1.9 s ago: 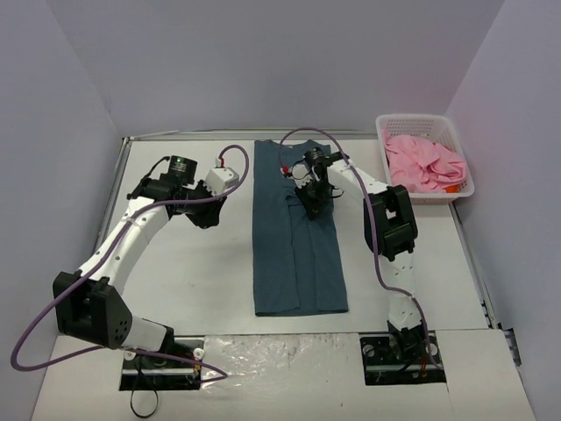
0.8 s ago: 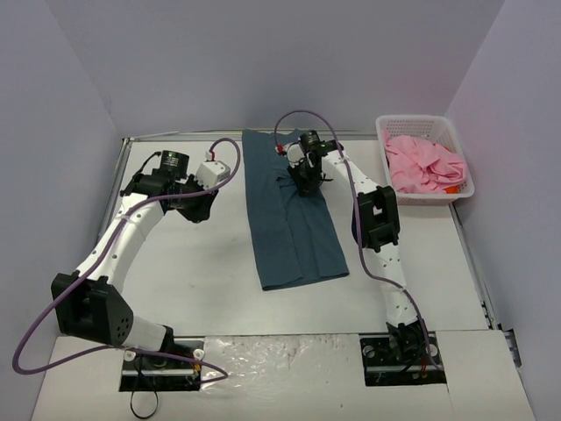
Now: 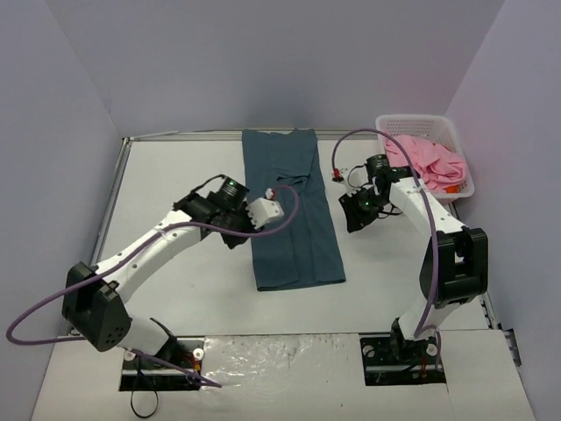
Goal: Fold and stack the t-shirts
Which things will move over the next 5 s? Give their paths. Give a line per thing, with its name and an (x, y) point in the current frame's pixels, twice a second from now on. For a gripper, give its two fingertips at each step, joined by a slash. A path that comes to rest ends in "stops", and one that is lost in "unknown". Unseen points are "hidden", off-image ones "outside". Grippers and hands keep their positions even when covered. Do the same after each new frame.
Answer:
robot's left gripper: (241, 238)/(242, 242) (251, 263)/(252, 267) (258, 279)/(259, 283) (262, 289)/(262, 294) (260, 287)/(261, 292) (261, 288)/(261, 288) (261, 285)/(261, 285) (260, 285)/(260, 290) stops
robot's right gripper: (348, 232)/(351, 229) (359, 234)/(366, 231) (363, 234)/(371, 230) (364, 234)/(373, 229) (364, 235)/(373, 231) (364, 235)/(373, 231) (363, 235)/(371, 231) (358, 236)/(366, 230) (353, 240)/(361, 234) stops

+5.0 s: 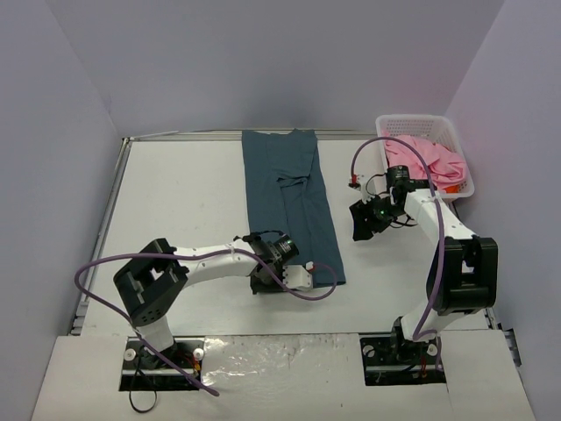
robot's left gripper: (260, 290)/(260, 290) (252, 286)/(252, 286) (250, 286)/(250, 286) (247, 288)/(247, 288) (247, 287)/(247, 287) (247, 287)/(247, 287) (246, 287)/(246, 287) (243, 286)/(243, 286) (239, 289)/(239, 289) (242, 264)/(242, 264) (240, 241)/(240, 241)
robot's right gripper: (354, 240)/(363, 234) (357, 240)/(364, 227) (342, 261)/(344, 246) (333, 284)/(332, 274) (327, 296)/(326, 285) (324, 293)/(323, 281) (322, 283)/(322, 283) (326, 281)/(326, 281) (326, 282)/(326, 282) (327, 262)/(327, 262) (323, 242)/(323, 242)

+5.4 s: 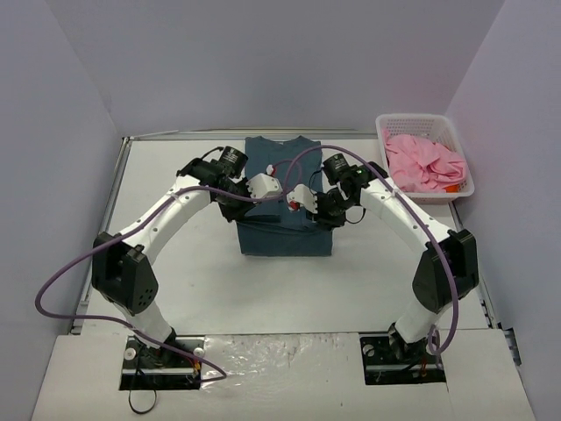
robot's left gripper: (240, 220)/(240, 220) (242, 209)/(242, 209) (246, 199)/(246, 199) (247, 199)/(247, 199) (246, 196)/(246, 196) (246, 178)/(249, 183) (237, 190)/(240, 196) (238, 242)/(240, 248) (244, 243)/(246, 250) (245, 242)/(246, 248) (246, 242)/(246, 242)
robot's right gripper: (322, 229)/(322, 229) (321, 214)/(321, 214) (322, 204)/(322, 204) (320, 201)/(320, 201) (316, 199)/(316, 199) (316, 191)/(317, 182) (325, 190)/(329, 180) (335, 232)/(340, 223) (341, 229)/(347, 221) stops

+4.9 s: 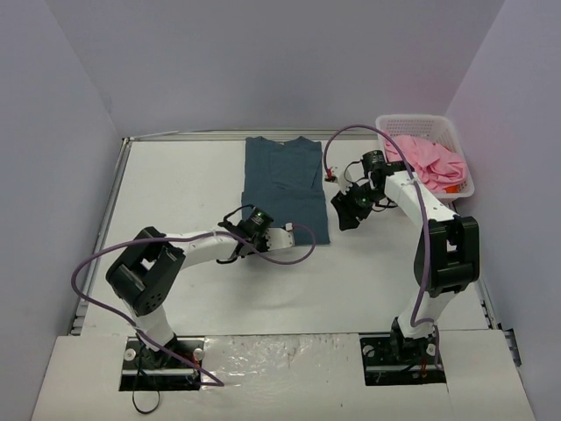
dark teal t-shirt: (285, 193) (283, 196) (280, 202) (280, 203) (278, 203) (277, 204) (276, 205) (276, 205) (275, 204) (282, 208) (283, 218)
robot's left gripper: (246, 242)/(246, 242) (248, 247)/(248, 247) (246, 256)/(246, 256) (243, 257)/(243, 258) (247, 258)/(247, 258) (250, 260)/(250, 260) (248, 261)/(248, 261) (247, 261)/(247, 261) (247, 261)/(247, 261) (245, 258)/(245, 258) (238, 257)/(238, 257)
robot's right gripper: (341, 229)/(346, 221) (340, 234)/(345, 224) (333, 253)/(335, 244) (326, 260)/(327, 253) (324, 250)/(325, 242) (326, 258)/(326, 251) (322, 264)/(322, 258) (322, 261)/(322, 254) (320, 254)/(320, 254) (324, 259)/(324, 259) (330, 261)/(330, 261)

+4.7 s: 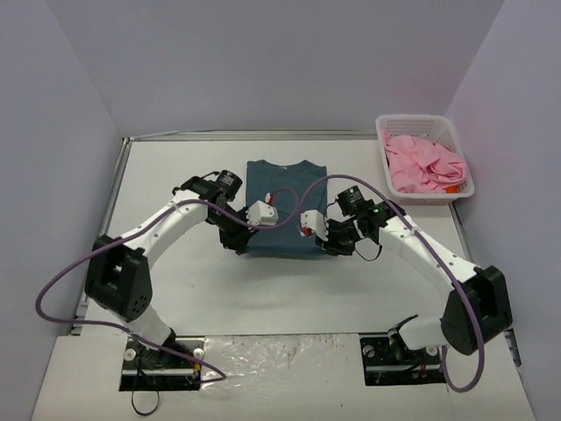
dark teal t-shirt: (286, 210) (281, 225) (279, 227) (279, 226) (279, 224) (277, 221) stops
robot's left gripper: (242, 252)/(242, 252) (234, 263)/(234, 263) (231, 254)/(231, 254) (230, 233)/(230, 233) (230, 217)/(230, 217) (230, 199)/(230, 199) (224, 185)/(228, 192) (194, 170)/(209, 182) (179, 204)/(193, 207) (167, 216)/(182, 218) (171, 216)/(186, 217)
robot's right gripper: (328, 254)/(328, 254) (330, 264)/(330, 264) (327, 250)/(327, 250) (323, 232)/(323, 232) (321, 213)/(321, 213) (315, 194)/(315, 194) (314, 190)/(317, 181) (316, 189)/(319, 180) (262, 252)/(262, 242) (247, 256)/(247, 246) (248, 249)/(248, 249)

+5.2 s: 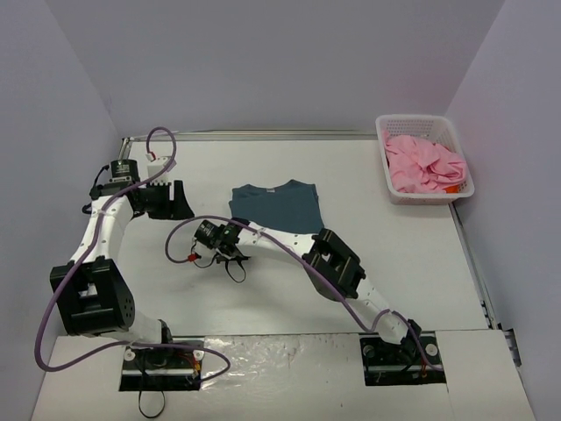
dark teal t-shirt: (276, 218) (276, 218) (276, 218) (276, 218) (276, 218) (273, 216) (247, 207) (206, 193) (178, 183) (172, 180) (165, 177)
robot's left gripper: (178, 216)/(192, 217) (204, 227)/(216, 217) (215, 228)/(225, 213) (236, 226)/(245, 211) (247, 224)/(252, 217) (248, 222)/(248, 221) (220, 213)/(220, 212) (175, 190)/(176, 190) (148, 181)/(149, 181) (143, 177)/(143, 177) (134, 174)/(137, 174)
robot's right gripper: (248, 248)/(248, 248) (248, 240)/(248, 240) (247, 237)/(247, 237) (248, 237)/(248, 237) (248, 238)/(248, 238) (255, 260)/(254, 230) (296, 261)/(294, 231) (318, 244)/(322, 217) (321, 245)/(327, 220) stops

